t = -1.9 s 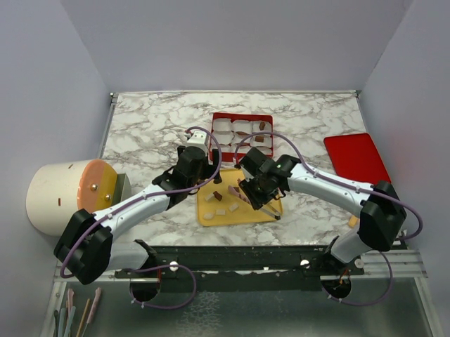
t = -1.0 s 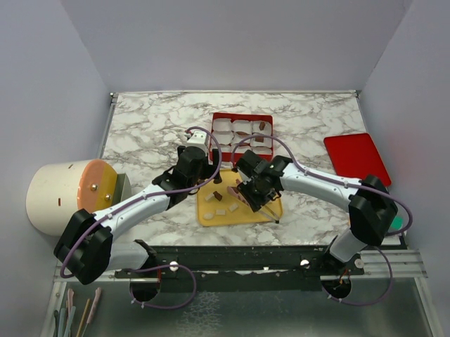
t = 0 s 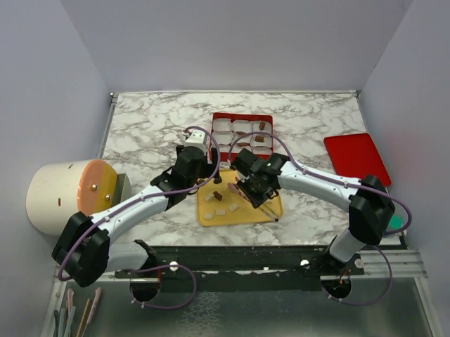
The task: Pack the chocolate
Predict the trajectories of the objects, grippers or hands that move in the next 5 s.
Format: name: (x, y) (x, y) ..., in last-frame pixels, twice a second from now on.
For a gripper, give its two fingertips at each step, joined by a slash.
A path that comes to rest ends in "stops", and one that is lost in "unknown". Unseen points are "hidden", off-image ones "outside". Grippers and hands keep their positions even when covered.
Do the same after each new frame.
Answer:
pink-tipped tongs: (253, 201) (251, 185) (250, 159) (250, 156) stops
robot's right gripper: (255, 205)/(259, 202) (252, 193)/(256, 190) (250, 165)/(254, 163) (252, 161)/(256, 160) (250, 163)/(255, 161) (250, 162)/(254, 160) (249, 161)/(253, 160) (250, 161)/(254, 159) (250, 161)/(256, 158) stops

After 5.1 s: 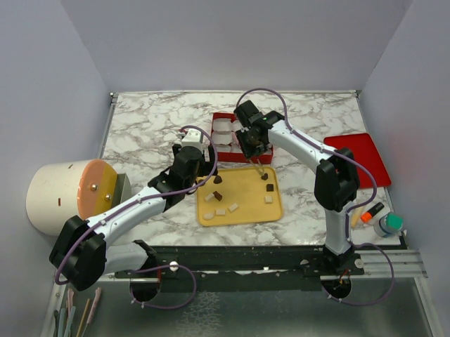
pink-tipped tongs: (250, 154) (251, 153) (253, 153) (255, 161) (248, 171) (241, 182) (235, 190) (238, 191) (239, 189) (239, 178) (242, 160)
dark rounded chocolate: (218, 180) (218, 180) (218, 180) (218, 180) (218, 180) (218, 180) (218, 179) (221, 177) (222, 173) (222, 168) hidden
robot's left gripper: (193, 158)/(216, 159) (193, 158)/(216, 159) (193, 158)/(215, 159) (192, 158)/(215, 159) (191, 158)/(213, 159) (189, 157)/(211, 157) (188, 157)/(211, 157) (187, 157)/(210, 157) (186, 157)/(209, 156) stops
robot's right gripper: (248, 158)/(256, 156) (248, 158)/(256, 155) (250, 157)/(257, 154) (253, 169)/(259, 166) (242, 191)/(249, 187) (237, 197)/(245, 192) (233, 196)/(241, 191) (237, 197)/(243, 192) (241, 195)/(246, 191) (239, 182)/(243, 179) (248, 155)/(252, 152)

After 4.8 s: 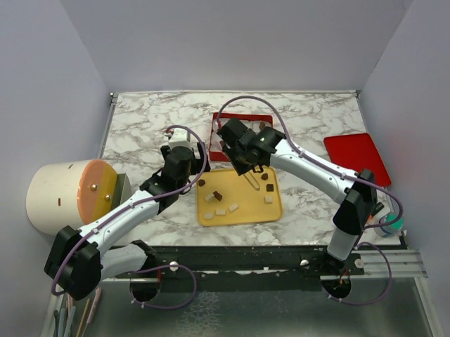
pink-tipped tongs: (239, 166) (246, 152) (252, 143) (249, 141) (247, 138) (248, 138) (248, 138) (248, 138) (249, 138) (249, 138) (253, 141)
robot's right gripper: (240, 169)/(245, 166) (251, 151)/(256, 149) (252, 148)/(256, 147) (247, 144)/(252, 143) (249, 142)/(254, 141) (250, 142)/(254, 140) (249, 142)/(255, 140) (249, 142)/(255, 140) (249, 142)/(256, 140) (249, 142)/(255, 140) (253, 146)/(257, 144)

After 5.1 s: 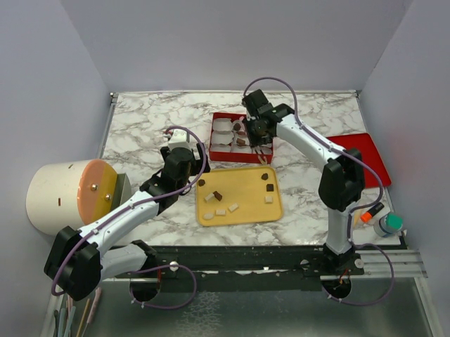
pink-tipped tongs: (254, 141) (246, 167) (243, 188) (243, 200) (242, 208) (241, 209) (239, 209) (238, 203) (238, 198) (239, 168) (235, 139)
brown rectangular chocolate: (218, 196) (218, 196) (218, 196) (218, 196) (218, 196) (218, 196) (218, 196) (218, 188) (219, 180) hidden hidden
robot's right gripper: (252, 146)/(256, 145) (246, 168)/(249, 167) (244, 194)/(249, 189) (243, 208)/(249, 202) (242, 215)/(248, 210) (242, 217)/(248, 211) (240, 217)/(246, 211) (240, 213)/(243, 211) (244, 208)/(244, 207) (243, 165)/(244, 165) (235, 144)/(235, 144)

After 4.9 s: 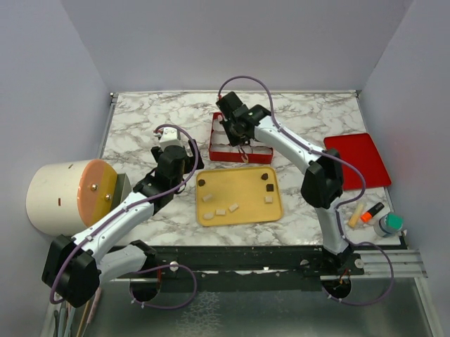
pink-tipped tongs: (234, 139) (237, 137) (235, 137) (234, 137) (236, 138) (237, 156) (239, 183) (240, 200) (235, 203) (230, 204) (228, 205)
robot's right gripper: (235, 143)/(236, 143) (239, 140)/(239, 140) (235, 141)/(238, 140) (233, 141)/(239, 139) (234, 141)/(239, 139) (239, 146)/(243, 144) (241, 192)/(246, 188) (239, 206)/(245, 200) (234, 211)/(241, 204) (228, 212)/(235, 204) (227, 211)/(234, 203)

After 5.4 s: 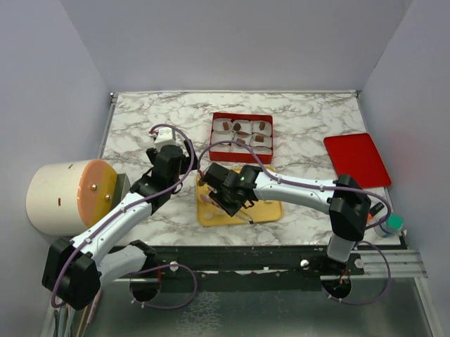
pink-tipped tongs: (227, 207) (227, 197) (228, 187) (237, 160) (233, 152) stops
robot's right gripper: (229, 212)/(234, 207) (234, 207)/(238, 203) (232, 193)/(236, 189) (240, 160)/(245, 157) (233, 154)/(238, 152) stops

